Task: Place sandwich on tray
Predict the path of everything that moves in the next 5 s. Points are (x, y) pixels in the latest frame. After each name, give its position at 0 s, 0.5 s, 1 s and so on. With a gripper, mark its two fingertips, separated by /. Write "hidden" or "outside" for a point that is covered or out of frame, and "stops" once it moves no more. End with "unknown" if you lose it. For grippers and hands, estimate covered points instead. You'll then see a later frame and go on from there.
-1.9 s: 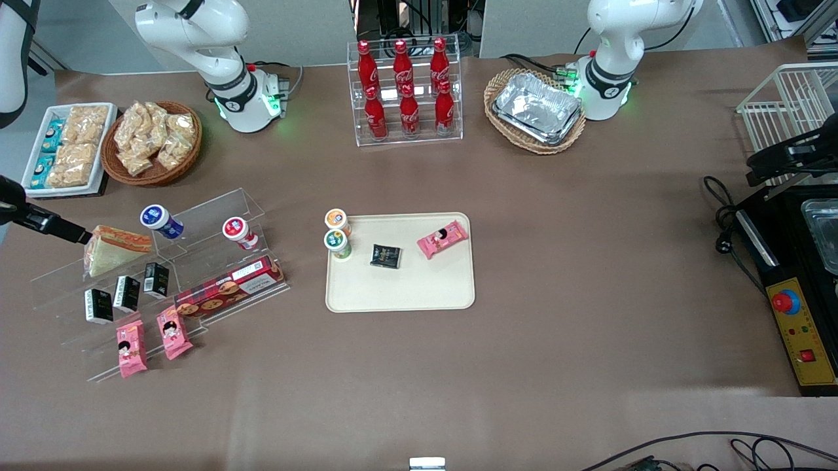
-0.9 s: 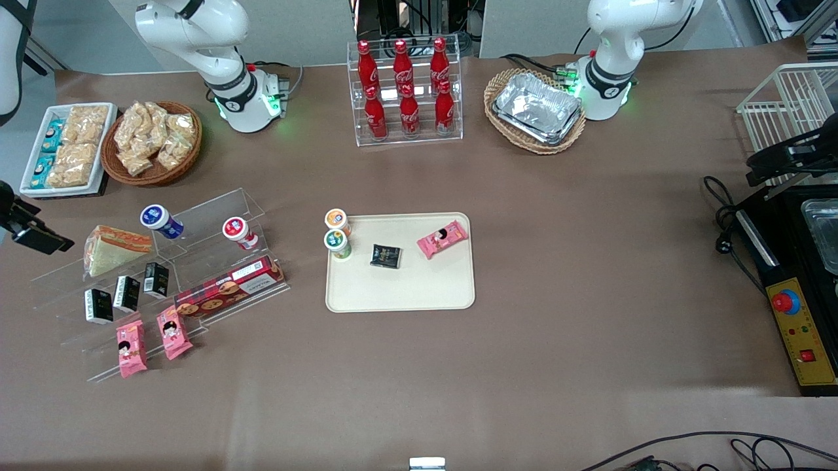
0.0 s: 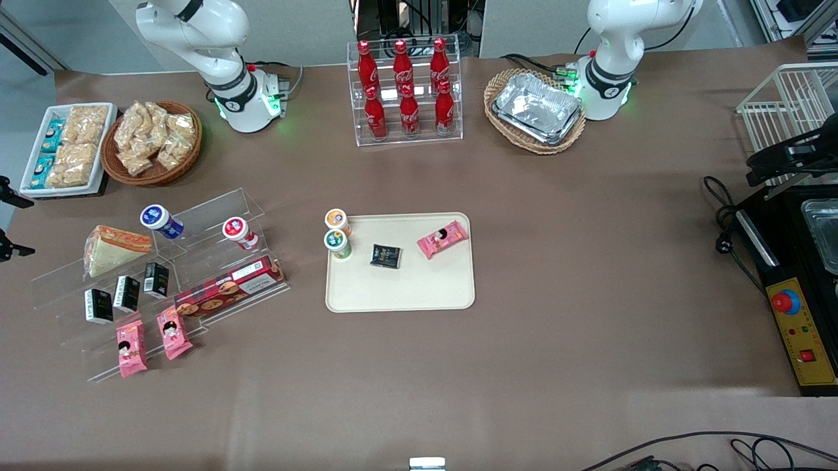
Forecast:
wrapped triangular sandwich: (115, 249) (115, 249) (115, 249) (115, 249) (115, 249) (115, 249) (106, 247) (86, 243) (67, 239) (116, 243) (164, 246)
gripper: (32, 208)/(33, 252) (49, 218)/(50, 260) (76, 218)/(75, 257) (95, 216)/(95, 253) (105, 218)/(105, 254) (108, 225)/(108, 257) (110, 239)/(110, 254) (75, 240)/(74, 252) (60, 230)/(59, 239) (103, 235)/(103, 245) (164, 234)/(164, 244)

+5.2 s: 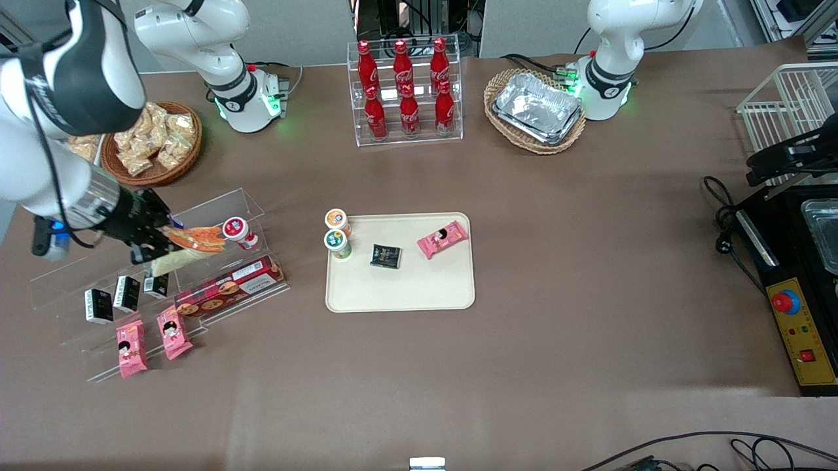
wrapped triangular sandwich: (186, 247) (246, 264) (300, 274) (341, 283) (374, 291) (389, 292) stops
gripper: (181, 239)/(181, 249) (239, 259)/(239, 268) (300, 267)/(299, 277) (351, 276)/(351, 285) (386, 290)/(385, 297) (396, 286)/(396, 294) (398, 285)/(398, 292) (394, 283)/(393, 302) (392, 278)/(391, 312) (361, 267)/(360, 306) (269, 259)/(282, 299)

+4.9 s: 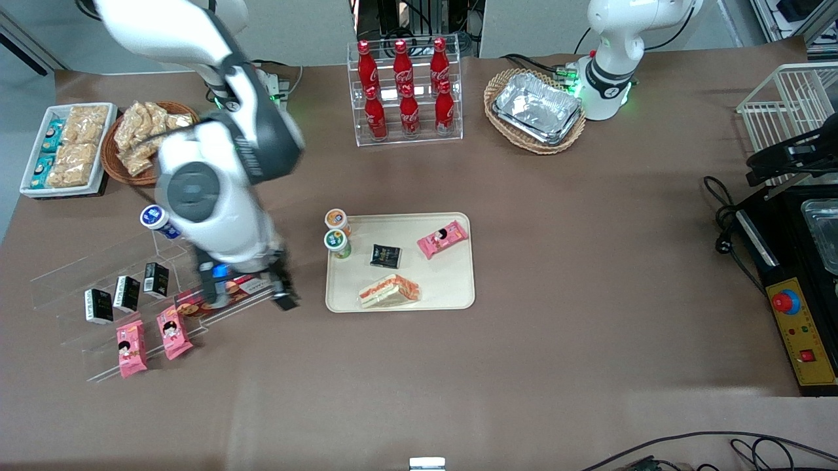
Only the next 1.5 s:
gripper: (284, 258)/(295, 299) (171, 256)/(194, 292) (80, 231)/(118, 250) (33, 208)/(77, 216)

